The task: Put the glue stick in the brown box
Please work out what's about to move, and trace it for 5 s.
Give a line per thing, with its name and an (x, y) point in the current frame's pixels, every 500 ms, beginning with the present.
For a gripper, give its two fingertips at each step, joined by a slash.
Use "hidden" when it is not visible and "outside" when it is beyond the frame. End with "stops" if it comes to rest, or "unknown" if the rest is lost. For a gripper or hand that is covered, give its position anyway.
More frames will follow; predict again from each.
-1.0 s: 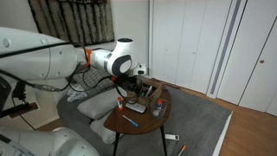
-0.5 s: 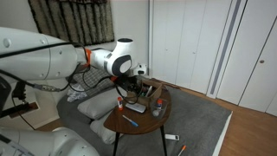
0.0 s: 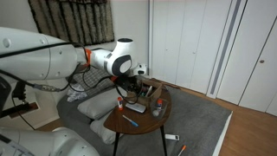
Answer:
gripper: (138, 97)/(129, 90) (138, 97)/(129, 90) (138, 97)/(129, 90) (138, 97)/(129, 90) (138, 97)/(129, 90) (138, 97)/(129, 90) (138, 97)/(129, 90) (138, 97)/(129, 90) (137, 96)/(128, 90) (130, 99)/(120, 93) (123, 98)/(114, 93)

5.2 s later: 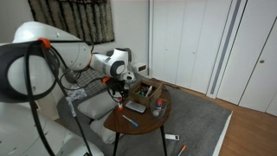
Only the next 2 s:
orange and white glue stick: (120, 104) (120, 104) (118, 104) (130, 89) (143, 71)
gripper: (123, 101)/(115, 95) (122, 102)/(118, 99) (121, 103)/(118, 101) (132, 90)/(130, 87) (147, 72)/(144, 69)

